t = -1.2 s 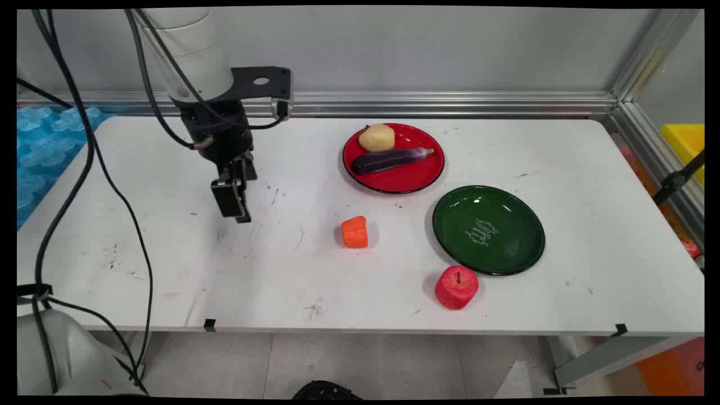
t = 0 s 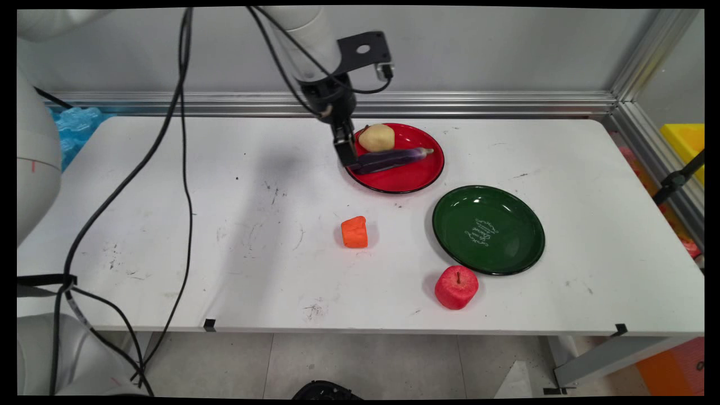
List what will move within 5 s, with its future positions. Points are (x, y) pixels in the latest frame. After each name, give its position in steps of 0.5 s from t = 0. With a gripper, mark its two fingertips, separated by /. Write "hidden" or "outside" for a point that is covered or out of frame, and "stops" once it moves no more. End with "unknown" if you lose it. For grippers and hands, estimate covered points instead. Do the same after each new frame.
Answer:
purple eggplant: (389, 160) (389, 160) (389, 160) (389, 160) (389, 160) (389, 160) (390, 160) (392, 161) (397, 163) (412, 158) (413, 165)
black robot gripper: (351, 165)/(352, 137) (369, 154)/(368, 127) (387, 142)/(385, 116) (382, 150)/(380, 126) (374, 162)/(372, 139) (371, 171)/(369, 149) (374, 173)/(371, 155) (377, 173)/(374, 159) (380, 174)/(378, 161) (393, 170)/(391, 156) (391, 175)/(390, 161)

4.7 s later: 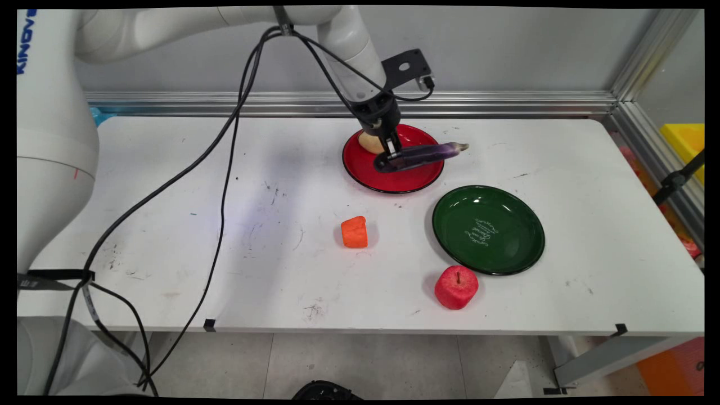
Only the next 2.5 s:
purple eggplant: (417, 158) (411, 168) (379, 179) (360, 189) (351, 199) (342, 209)
black robot gripper: (398, 169)/(396, 155) (388, 178)/(386, 164) (352, 188)/(354, 172) (333, 197)/(335, 182) (325, 207)/(327, 192) (317, 217)/(319, 203)

